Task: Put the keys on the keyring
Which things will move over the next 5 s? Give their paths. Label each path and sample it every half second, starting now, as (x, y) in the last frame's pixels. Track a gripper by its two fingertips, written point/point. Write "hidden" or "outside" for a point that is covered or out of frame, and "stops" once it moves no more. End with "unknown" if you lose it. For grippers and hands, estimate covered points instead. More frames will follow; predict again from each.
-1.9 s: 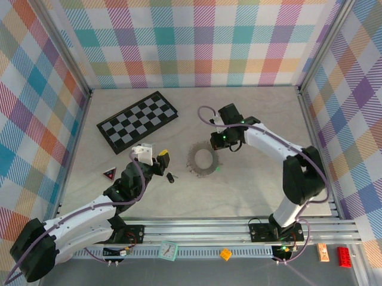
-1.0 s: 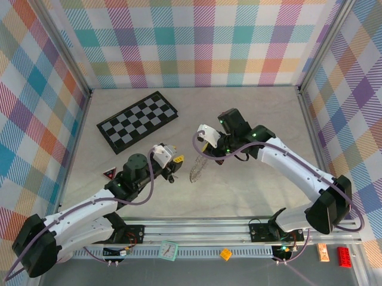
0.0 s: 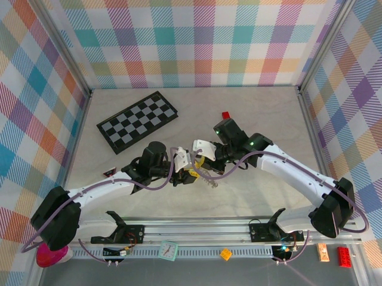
large metal keyring disc: (205, 175) (205, 176) (204, 177) (201, 177) (199, 179) (198, 180) (198, 182) (196, 177) (195, 172) (184, 161) (183, 165)
robot's left gripper: (199, 167)/(200, 174) (194, 157)/(197, 164) (184, 152)/(189, 159) (185, 162)/(189, 170) (188, 166)/(190, 171) (193, 166)/(195, 171) (195, 169)/(195, 172) (194, 171)/(194, 171) (189, 165)/(189, 165) (188, 153)/(188, 153) (184, 159)/(184, 159)
robot's right gripper: (200, 165)/(200, 165) (200, 166)/(200, 166) (200, 168)/(200, 168) (198, 165)/(198, 165) (196, 168)/(196, 168) (195, 169)/(195, 169) (194, 170)/(194, 170) (193, 169)/(193, 168) (200, 162)/(203, 152) (188, 180)/(189, 174) (186, 168)/(189, 161)

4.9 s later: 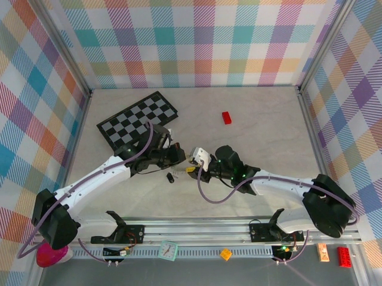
large metal keyring disc: (182, 165) (189, 163) (189, 169) (192, 168) (190, 169) (191, 170) (196, 170) (196, 171) (195, 175) (199, 172) (200, 175)
green-headed key: hidden hidden (178, 175) hidden hidden hidden hidden (192, 184) (189, 189) (198, 185) hidden
robot's left gripper: (185, 157)/(185, 157) (188, 158)/(188, 158) (191, 162)/(191, 162) (193, 163)/(193, 163) (193, 163)/(193, 163) (180, 157)/(189, 146) (175, 143)/(182, 149) (193, 160)/(194, 168) (196, 162)/(197, 168) (198, 166)/(198, 166) (199, 170)/(199, 170)
robot's right gripper: (186, 169)/(189, 162) (187, 171)/(189, 165) (196, 172)/(197, 169) (194, 165)/(196, 161) (193, 164)/(194, 161) (194, 165)/(194, 164) (198, 164)/(198, 164) (199, 163)/(199, 163) (201, 167)/(201, 167) (201, 168)/(201, 166) (203, 170)/(205, 164)

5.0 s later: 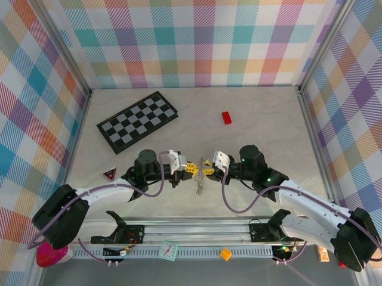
green-headed key: hidden hidden hidden (189, 189) hidden hidden (200, 191) (199, 192) hidden hidden hidden
robot's left gripper: (199, 170)/(199, 170) (200, 167)/(200, 167) (198, 160)/(200, 167) (197, 167)/(197, 171) (197, 171)/(197, 171) (198, 171)/(198, 171) (198, 169)/(198, 169) (198, 169)/(198, 171) (191, 162)/(193, 169) (175, 159)/(181, 165) (156, 173)/(165, 173)
robot's right gripper: (203, 170)/(205, 164) (201, 168)/(201, 168) (201, 165)/(201, 165) (200, 171)/(200, 171) (199, 172)/(199, 169) (203, 173)/(204, 167) (200, 171)/(200, 168) (200, 170)/(200, 170) stops

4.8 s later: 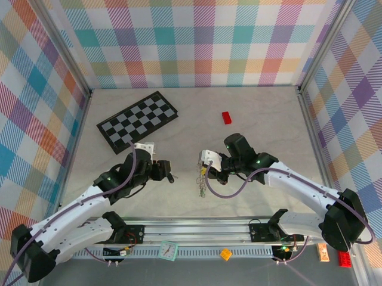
robot's left gripper: (158, 164)/(168, 164) (159, 174)/(167, 175) (164, 172)/(168, 173) (167, 173)/(169, 173) stops

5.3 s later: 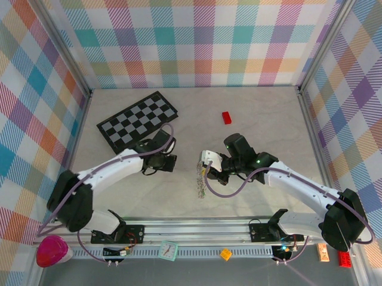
large metal keyring disc: (201, 178) (196, 176) (192, 174) (187, 172) (185, 171) (182, 174) (180, 174) (181, 174) stops
black-headed key: hidden hidden hidden (180, 153) (172, 156) (168, 162) (170, 163) (171, 163) stops
green-headed key: (203, 192) (198, 192) (194, 189) (189, 187) (187, 186) (184, 189) (183, 188) (182, 188) (180, 187) (175, 186) (182, 185)
robot's left gripper: (169, 164)/(169, 164) (171, 155)/(171, 155) (178, 149)/(178, 149) (182, 150)/(182, 150) (165, 152)/(165, 152) (167, 160)/(167, 160) (169, 161)/(169, 161) (171, 161)/(171, 161) (172, 162)/(172, 162) (171, 162)/(171, 162) (169, 166)/(172, 161)
robot's right gripper: (203, 173)/(203, 173) (198, 173)/(198, 173) (194, 172)/(194, 172) (188, 167)/(188, 167) (187, 164)/(187, 164) (182, 167)/(182, 167) (178, 169)/(178, 169) (177, 167)/(177, 167) (177, 166)/(177, 166) stops

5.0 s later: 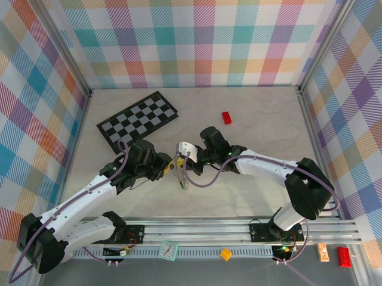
large metal keyring disc: (181, 171) (181, 172) (181, 173) (183, 174) (184, 175) (184, 176) (184, 176) (178, 167) (172, 161) (171, 162) (174, 163)
black-headed key: (174, 162) (176, 164) (179, 166) (180, 168) (181, 170) (181, 171) (181, 171) (175, 164) (171, 159) (172, 159) (174, 161)
robot's left gripper: (169, 166)/(172, 161) (149, 156)/(159, 152) (164, 160)/(169, 167) (178, 163)/(180, 169) (179, 162)/(181, 169) (182, 166)/(183, 169) (183, 168)/(183, 168) (175, 153)/(175, 153) (169, 148)/(169, 148) (170, 152)/(170, 152) (174, 153)/(174, 153)
robot's right gripper: (178, 164)/(178, 163) (181, 162)/(181, 162) (182, 163)/(182, 163) (185, 168)/(185, 168) (185, 169)/(185, 169) (185, 170)/(185, 170) (184, 170)/(184, 170) (191, 167)/(192, 160) (176, 176)/(178, 169) (172, 168)/(176, 160) (175, 167)/(178, 161)

